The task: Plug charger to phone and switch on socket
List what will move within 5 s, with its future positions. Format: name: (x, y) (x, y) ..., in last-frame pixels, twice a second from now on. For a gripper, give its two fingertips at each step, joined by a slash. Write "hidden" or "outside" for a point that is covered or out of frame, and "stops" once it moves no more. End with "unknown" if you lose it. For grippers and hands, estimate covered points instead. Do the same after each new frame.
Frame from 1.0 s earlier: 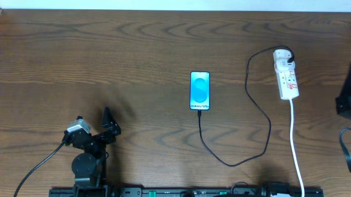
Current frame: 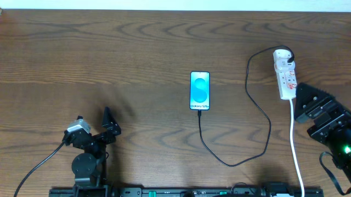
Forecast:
robot's left gripper: (82, 118)/(106, 109) (82, 118)/(106, 109) (82, 118)/(106, 109) (82, 118)/(106, 109) (82, 118)/(106, 109) (82, 118)/(106, 109) (82, 118)/(106, 109) (82, 118)/(106, 109) (88, 114)/(116, 111) stops
robot's right gripper: (299, 86)/(326, 104) (288, 91)/(322, 99) (271, 105)/(301, 106) (261, 108)/(287, 111) (257, 111)/(287, 112) stops

